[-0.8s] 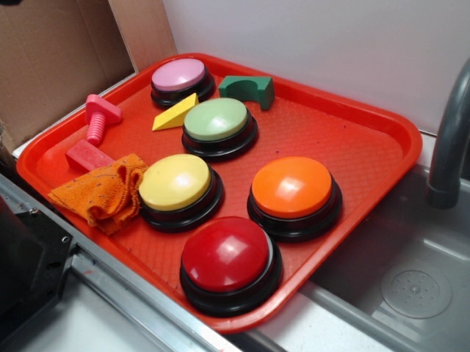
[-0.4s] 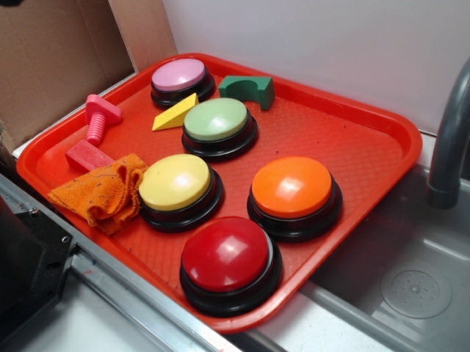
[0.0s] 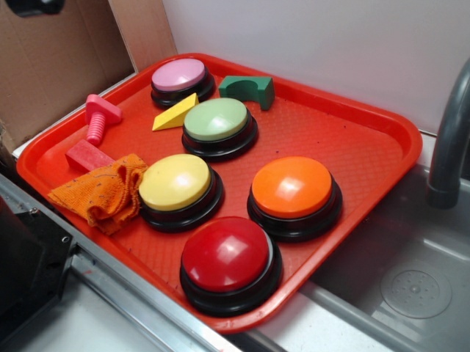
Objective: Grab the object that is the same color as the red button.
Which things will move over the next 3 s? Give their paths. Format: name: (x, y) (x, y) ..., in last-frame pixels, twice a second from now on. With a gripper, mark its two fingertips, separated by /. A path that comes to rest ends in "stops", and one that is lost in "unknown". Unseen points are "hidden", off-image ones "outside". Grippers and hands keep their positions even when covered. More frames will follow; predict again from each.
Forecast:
robot's right gripper: outside/(49, 11) (13, 61)/(76, 37) (25, 120)/(79, 89) (44, 142)/(92, 116) (55, 156)/(101, 132) (68, 167)/(111, 144) (73, 166)/(107, 149)

